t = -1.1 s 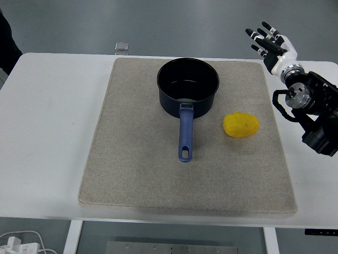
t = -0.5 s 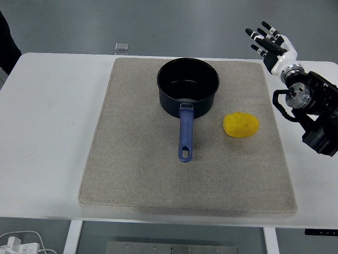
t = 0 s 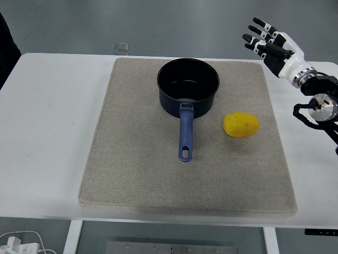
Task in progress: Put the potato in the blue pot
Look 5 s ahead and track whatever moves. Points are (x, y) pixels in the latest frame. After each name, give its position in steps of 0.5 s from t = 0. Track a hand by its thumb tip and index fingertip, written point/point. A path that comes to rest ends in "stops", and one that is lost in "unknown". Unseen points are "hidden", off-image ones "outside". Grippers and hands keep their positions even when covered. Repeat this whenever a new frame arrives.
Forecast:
yellow potato: (241, 125) (241, 125) (241, 125) (241, 125) (241, 125) (241, 125) (241, 125) (241, 125) (241, 125) (244, 126) (244, 116)
black and white robot hand: (243, 36)/(254, 19) (247, 75)/(250, 43) (245, 119)/(238, 81) (239, 128)/(230, 89) (234, 128)/(225, 90) (233, 131)/(224, 95) (236, 134)/(228, 99) (236, 138)/(227, 108) (235, 136)/(228, 115) (235, 136)/(228, 117) (234, 125)/(229, 106)

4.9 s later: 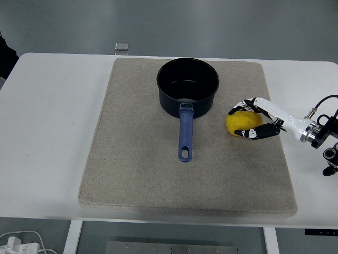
yellow potato: (244, 123) (243, 88) (218, 62) (191, 59) (182, 70) (184, 75) (185, 77) (175, 83) (181, 93) (183, 97) (183, 97)
black and white robot hand: (235, 132)/(229, 114) (232, 97)/(227, 77) (206, 70)/(201, 50) (180, 67)/(175, 48) (171, 77)/(166, 60) (172, 82)/(169, 64) (173, 84)/(172, 64) (175, 85)/(171, 57) (178, 85)/(174, 53) (193, 57)/(198, 27) (232, 23)/(243, 5)

